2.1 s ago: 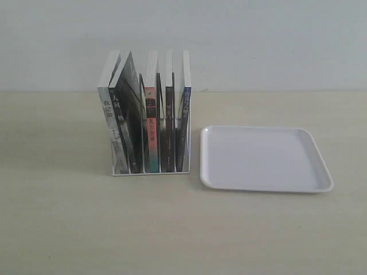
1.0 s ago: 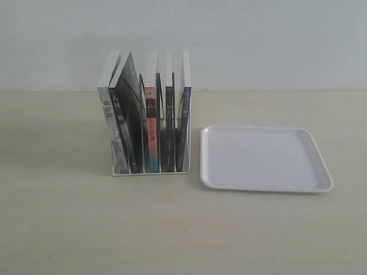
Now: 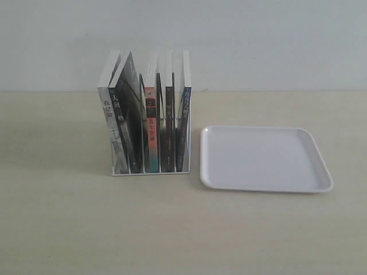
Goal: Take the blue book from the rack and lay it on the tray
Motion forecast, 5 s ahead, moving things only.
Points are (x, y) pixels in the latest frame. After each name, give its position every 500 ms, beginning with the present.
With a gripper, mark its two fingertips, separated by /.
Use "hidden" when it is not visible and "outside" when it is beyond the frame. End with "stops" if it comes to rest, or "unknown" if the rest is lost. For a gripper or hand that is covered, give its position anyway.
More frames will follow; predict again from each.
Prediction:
red and teal book: (152, 112) (152, 112) (152, 112) (152, 112) (152, 112) (152, 112) (152, 112) (152, 112) (152, 112) (152, 111) (154, 101)
robot's right gripper: outside outside outside (337, 51)/(338, 51) (190, 42)/(190, 42) (170, 58)/(170, 58) (136, 49)/(136, 49) (121, 78)/(147, 76) (131, 79)/(157, 76) (139, 93)/(153, 91) (141, 84)/(153, 82)

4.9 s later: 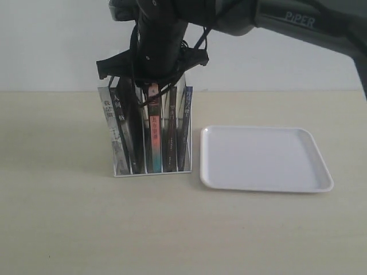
red and teal book: (154, 111) (154, 79) (154, 71) (155, 80) (156, 94) (157, 108) (157, 113) stops
black book: (128, 112) (128, 112) (128, 112) (129, 112) (132, 112) (134, 112) (135, 112) (135, 112) (137, 112) (140, 112) (141, 112)
robot's right gripper: (142, 91)/(153, 89) (140, 33)/(153, 32) (141, 34)/(154, 33) (140, 58)/(151, 57) (141, 75)/(151, 73) (130, 74)/(158, 68) (111, 37)/(141, 37) (69, 51)/(102, 52) (91, 82)/(120, 80) (97, 89)/(119, 88) (94, 95)/(122, 93)

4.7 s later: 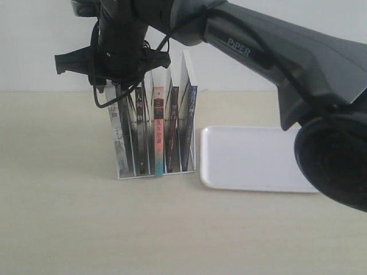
grey and white book: (119, 112) (121, 113) (124, 113) (124, 102) (124, 90) (124, 88) (125, 98) (123, 105) (121, 113) (119, 120) (119, 121)
robot's right gripper: (96, 89)/(119, 88) (99, 94)/(118, 93) (107, 92)/(119, 91) (104, 30)/(119, 30) (105, 27)/(119, 27) (106, 53)/(119, 52) (107, 61)/(119, 59) (107, 65)/(119, 63) (98, 72)/(123, 67) (98, 70)/(128, 66) (148, 30)/(153, 29)

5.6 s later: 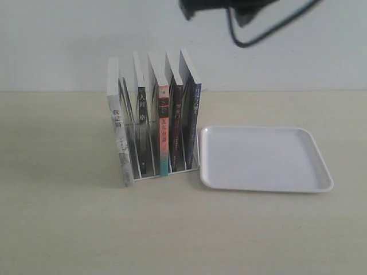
blue book: (190, 109) (190, 109) (190, 109) (190, 109) (191, 110) (190, 106) (184, 86) (196, 67) (234, 35) (268, 74) (305, 85)
black book: (141, 112) (141, 112) (141, 112) (141, 112) (141, 112) (139, 113) (132, 114) stops
dark brown book: (174, 111) (174, 111) (174, 111) (174, 111) (174, 111) (173, 110) (166, 110) stops
robot's right gripper: (228, 19)/(228, 18) (219, 60)/(219, 60) (199, 41)/(223, 44) (181, 65)/(204, 66) (184, 83)/(204, 83) (184, 91)/(197, 91) (176, 61)/(183, 61) (189, 35)/(196, 34) outside (273, 32)/(282, 29) (270, 56)/(279, 54)

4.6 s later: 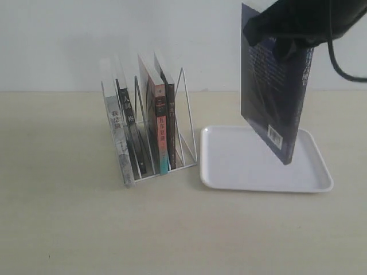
blue book: (274, 84) (313, 85) (328, 97) (309, 118) (299, 126) (296, 128) (294, 131) (293, 135) (293, 142) (284, 147) (262, 155)
robot's right gripper: (275, 53)/(284, 50) (294, 60)/(303, 58) (322, 74)/(331, 71) (289, 88)/(296, 84) (277, 100)/(283, 96) (269, 110)/(275, 107) (263, 114)/(269, 111) (263, 116)/(269, 112) (252, 134)/(272, 122) (243, 135)/(264, 124) (241, 92)/(243, 91)

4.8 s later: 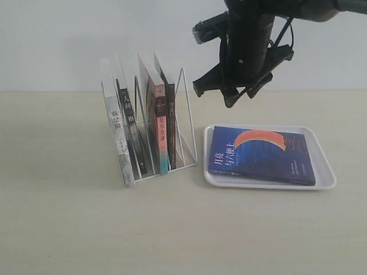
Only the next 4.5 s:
robot's right gripper: (226, 107)/(247, 98) (257, 45)/(257, 45) outside outside outside outside outside outside outside outside

